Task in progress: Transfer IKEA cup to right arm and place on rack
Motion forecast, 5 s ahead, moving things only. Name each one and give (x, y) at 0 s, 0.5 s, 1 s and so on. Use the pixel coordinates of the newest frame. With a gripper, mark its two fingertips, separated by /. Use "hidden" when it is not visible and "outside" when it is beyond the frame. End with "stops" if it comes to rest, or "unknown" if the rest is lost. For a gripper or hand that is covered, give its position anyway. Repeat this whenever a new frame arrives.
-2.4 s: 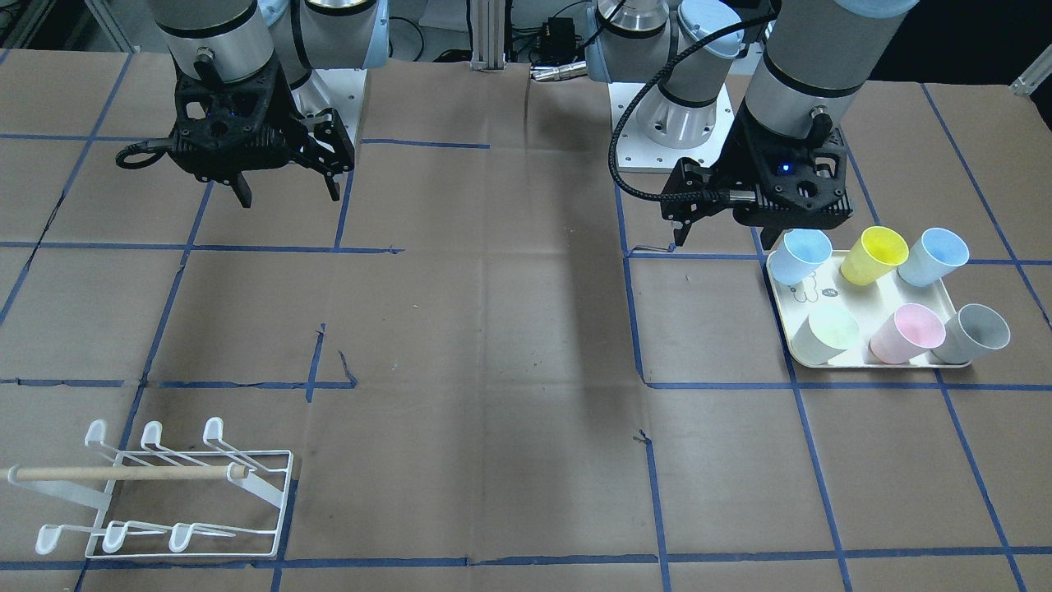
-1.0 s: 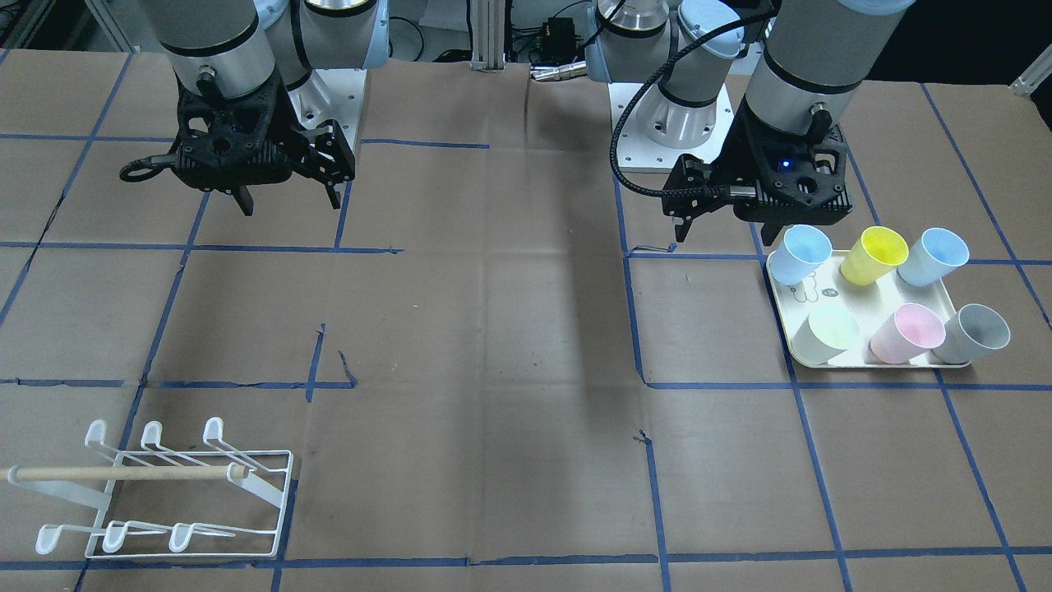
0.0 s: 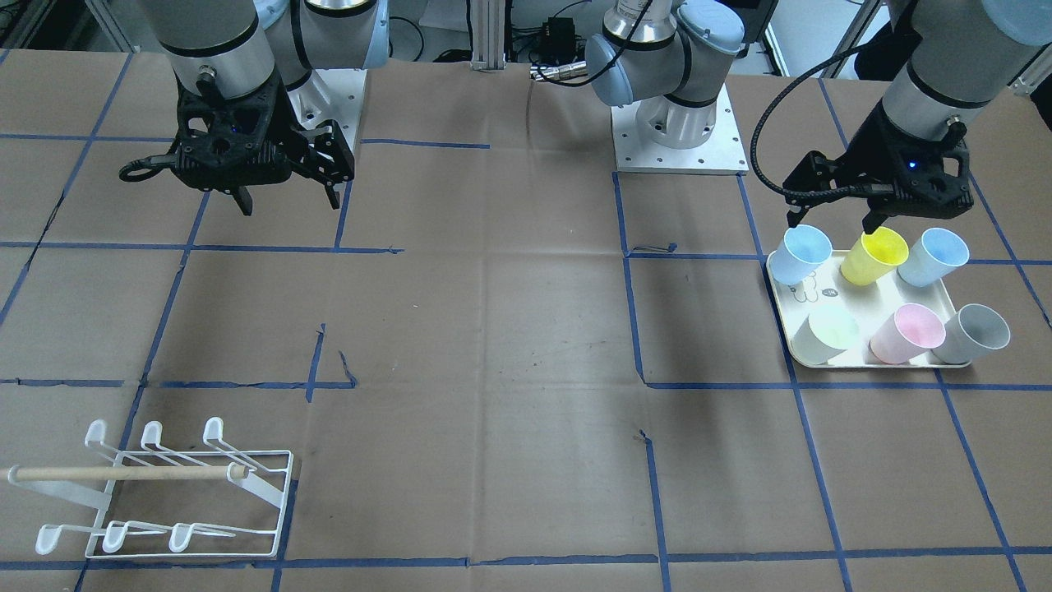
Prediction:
white cup: (824, 335) (824, 335) (824, 335) (824, 335) (826, 336) (830, 339) (835, 341) (856, 338) (904, 332) (863, 358) (812, 386)
robot's left gripper: (859, 228)/(790, 223) (889, 236)/(824, 229) (854, 279)/(794, 272) (844, 309)/(787, 303) (836, 324)/(782, 320) (835, 333)/(782, 329) (819, 336)/(798, 335) (831, 332)/(829, 332) (881, 321)/(879, 321) (903, 333)/(901, 333) (821, 373)/(819, 372)
robot's right gripper: (334, 205)/(256, 211) (334, 205)/(256, 211) (334, 205)/(255, 211) (334, 206)/(256, 211) (336, 206)/(258, 212) (338, 207)/(260, 213) (338, 207)/(260, 213) (338, 207)/(260, 213) (352, 218)/(274, 223) (392, 246)/(320, 255) (428, 272)/(369, 286)

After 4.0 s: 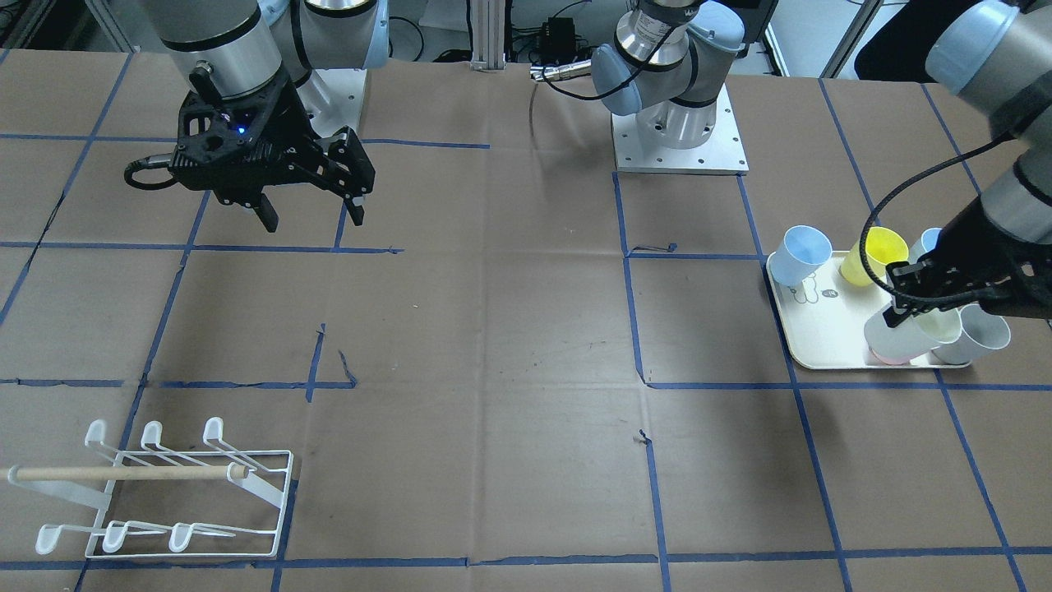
white cup: (909, 332) (859, 360) (808, 388) (757, 416) (652, 360) (587, 333) (561, 335) (535, 336) (522, 336) stops
robot's left gripper: (886, 321)/(884, 321) (899, 335)/(897, 334) (813, 376)/(810, 375) (691, 380)/(689, 378) (614, 323)/(613, 322) (568, 296)/(567, 295) (543, 309)/(542, 307) (517, 309)/(515, 307) (511, 308)/(510, 306) stops
robot's right gripper: (355, 220)/(278, 226) (395, 248)/(324, 257) (431, 274)/(373, 289) (446, 293)/(412, 315) (434, 311)/(420, 337) (432, 341)/(421, 357) (451, 348)/(443, 358) (449, 347)/(463, 346) (448, 350)/(465, 348) (474, 349)/(486, 345) (490, 351)/(500, 348)

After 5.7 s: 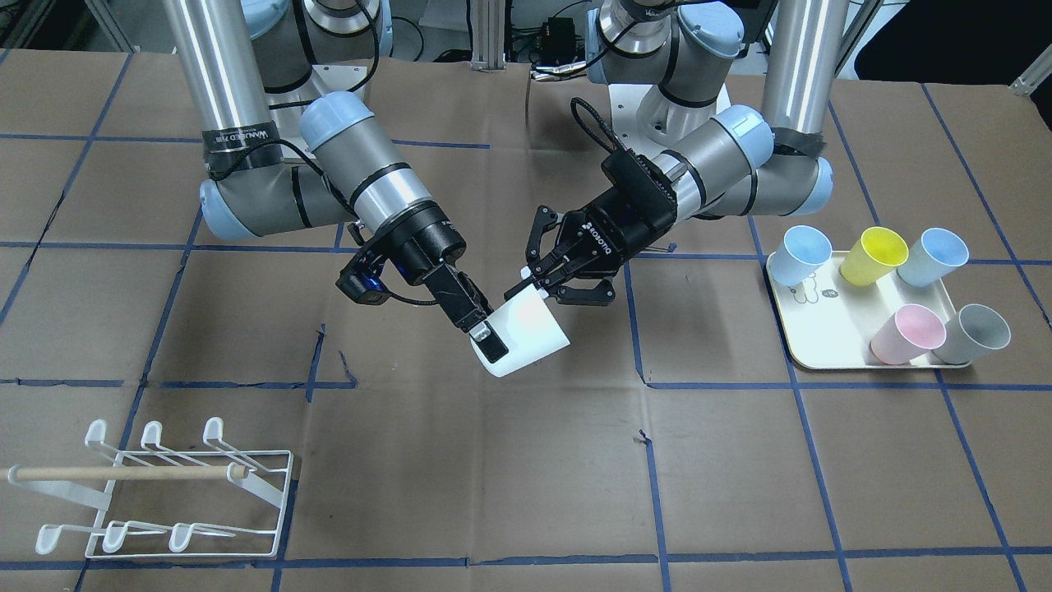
white cup: (521, 334) (522, 333) (522, 333) (523, 332) (501, 344) (480, 356) (421, 377) (338, 405) (255, 433) (186, 477) (141, 508)
robot's left gripper: (508, 304)/(507, 303) (508, 304)/(507, 303) (508, 304)/(506, 300) (514, 309)/(501, 292) (546, 315)/(506, 262) (637, 318)/(581, 257) (690, 357)/(629, 306) (711, 401)/(642, 373) (725, 346)/(648, 339) (744, 257)/(668, 257) (764, 238)/(685, 235)
robot's right gripper: (498, 356)/(507, 352) (502, 358)/(509, 354) (504, 358)/(510, 355) (505, 359)/(510, 355) (505, 359)/(510, 355) (486, 371)/(486, 371) (427, 399)/(395, 414) (350, 412)/(290, 431) (245, 455)/(175, 467) (180, 504)/(105, 511) (147, 527)/(72, 528)

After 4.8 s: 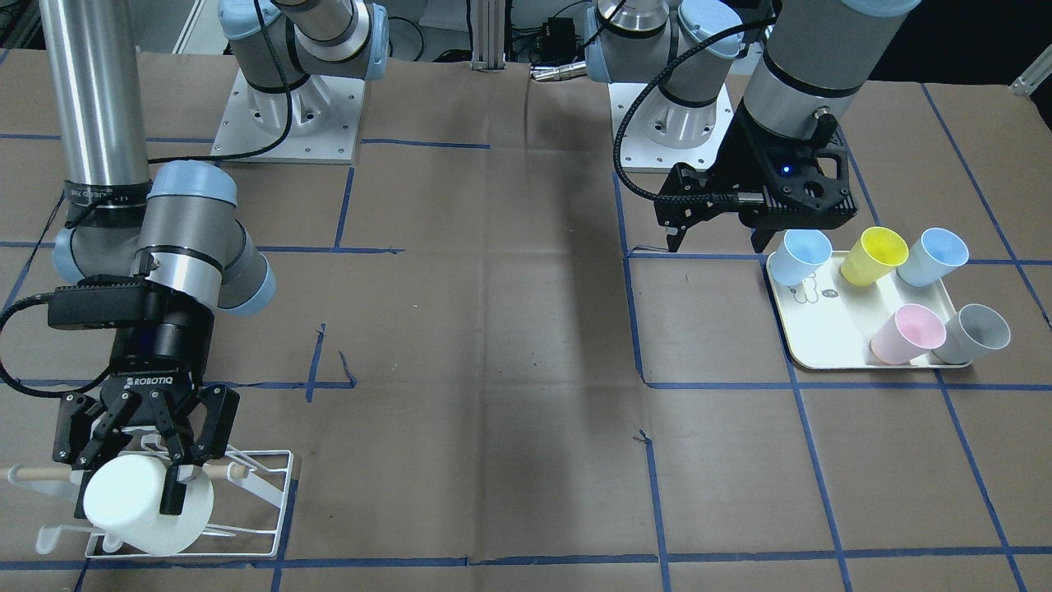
white cup: (146, 503) (134, 515) (128, 527) (141, 532) (149, 532) (157, 533) (164, 533) (180, 535) (199, 537) stops
robot's left gripper: (758, 243)/(680, 243) (764, 235)/(685, 231) (776, 229)/(700, 227) (820, 203)/(754, 202) (831, 178)/(773, 175) (845, 180)/(788, 178) (837, 210)/(782, 209) (818, 235)/(766, 235) (808, 244)/(757, 244) (805, 247)/(761, 246) (793, 247)/(787, 247)
robot's right gripper: (155, 519)/(80, 522) (143, 534)/(67, 535) (150, 545)/(76, 546) (162, 546)/(90, 547) (170, 546)/(99, 548) (178, 546)/(109, 548) (183, 547)/(116, 550) (190, 547)/(116, 550) (206, 541)/(113, 546) (208, 525)/(107, 533) (240, 468)/(128, 482)

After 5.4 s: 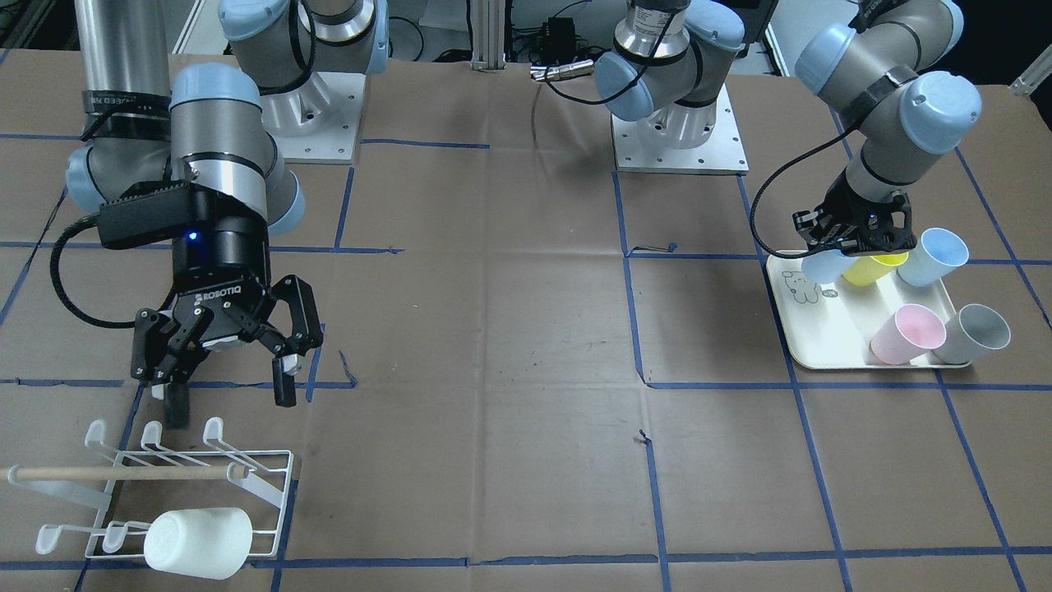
light blue cup: (830, 260) (865, 282) (900, 305) (907, 341) (852, 408) (775, 447) (719, 445) (641, 402) (563, 359) (543, 349) (527, 342)
robot's left gripper: (816, 248)/(815, 248) (868, 262)/(866, 262) (912, 271)/(910, 271) (895, 311)/(893, 310) (838, 372)/(836, 370) (757, 415)/(755, 413) (667, 406)/(665, 404) (603, 360)/(602, 359) (544, 323)/(542, 321) (522, 313)/(520, 311) (516, 311)/(514, 309)
robot's right gripper: (288, 398)/(192, 423) (366, 331)/(312, 373) (411, 313)/(383, 352) (426, 313)/(412, 342) (440, 315)/(433, 337) (451, 321)/(444, 340) (447, 326)/(441, 343) (440, 326)/(435, 343) (439, 326)/(436, 342) (448, 323)/(452, 336) (477, 323)/(475, 338)

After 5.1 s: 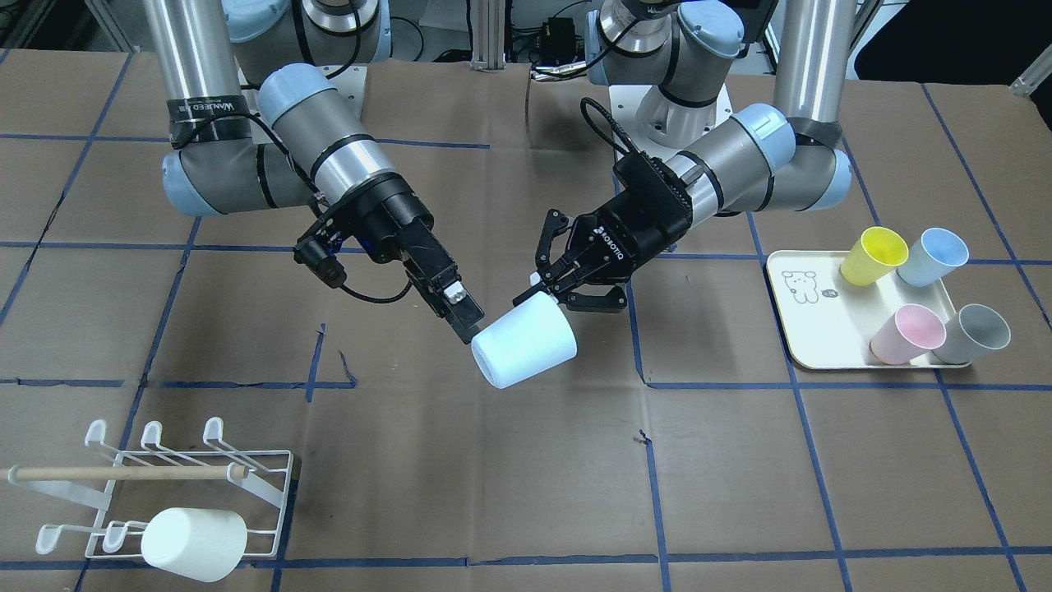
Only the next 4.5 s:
light blue cup: (524, 340) (519, 340) (513, 339) (510, 338) (511, 337) (511, 336) (511, 336) (478, 351) (430, 373) (357, 403)
robot's left gripper: (514, 310)/(512, 309) (505, 311)/(503, 309) (504, 309)/(503, 307) (504, 308)/(503, 306) (504, 307)/(503, 305) (505, 307)/(502, 304) (522, 323)/(492, 280) (580, 346)/(527, 280) (682, 384)/(623, 325) (764, 433)/(699, 391)
robot's right gripper: (481, 325)/(479, 339) (493, 337)/(489, 349) (499, 345)/(494, 356) (500, 347)/(495, 357) (503, 352)/(498, 360) (504, 352)/(500, 359) (504, 352)/(499, 360) (503, 353)/(499, 360) (452, 377)/(451, 386) (359, 408)/(338, 430)

